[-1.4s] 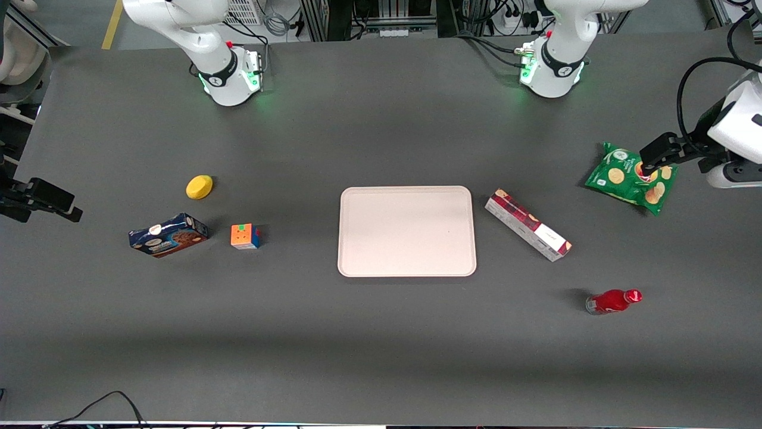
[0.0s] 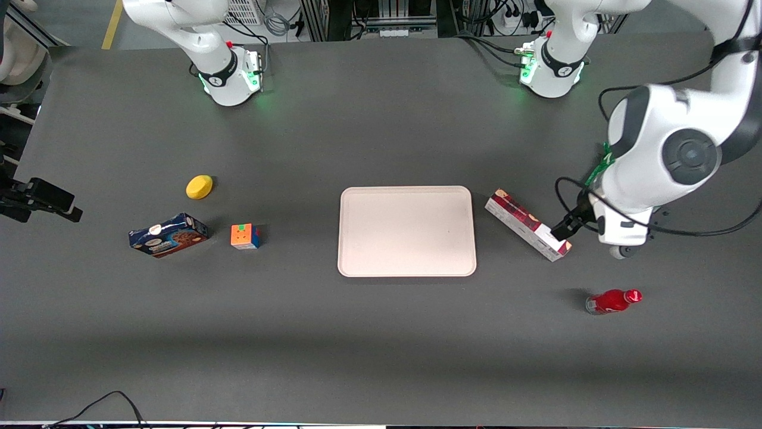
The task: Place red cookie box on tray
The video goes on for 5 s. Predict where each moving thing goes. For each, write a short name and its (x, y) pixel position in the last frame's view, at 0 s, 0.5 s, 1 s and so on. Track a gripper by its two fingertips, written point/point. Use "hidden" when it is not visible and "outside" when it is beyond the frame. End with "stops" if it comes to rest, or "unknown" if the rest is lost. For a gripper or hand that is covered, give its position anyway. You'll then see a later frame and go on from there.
red cookie box: (527, 225) (527, 225) (527, 225) (526, 226) (525, 226) (531, 228) (546, 232) (500, 225) (467, 227) (457, 229) (455, 225)
gripper: (557, 230)/(585, 205) (538, 238)/(558, 213) (520, 243)/(539, 220) (518, 237)/(532, 219) (522, 231)/(527, 225) (528, 231)/(533, 226) (539, 236)/(548, 234) (492, 225)/(502, 226) (456, 230)/(465, 231) (450, 230)/(458, 230) (450, 225)/(457, 226)

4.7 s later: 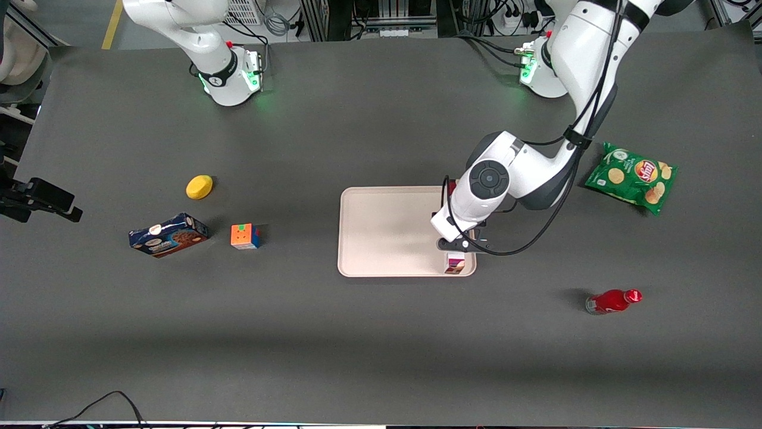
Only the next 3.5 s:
gripper: (449, 228)/(457, 228) (451, 225)/(458, 225) (452, 227)/(460, 227) (454, 228)/(462, 229) (444, 230)/(470, 231) (458, 240)/(492, 239) (530, 242)/(573, 240) (615, 194)/(665, 187)

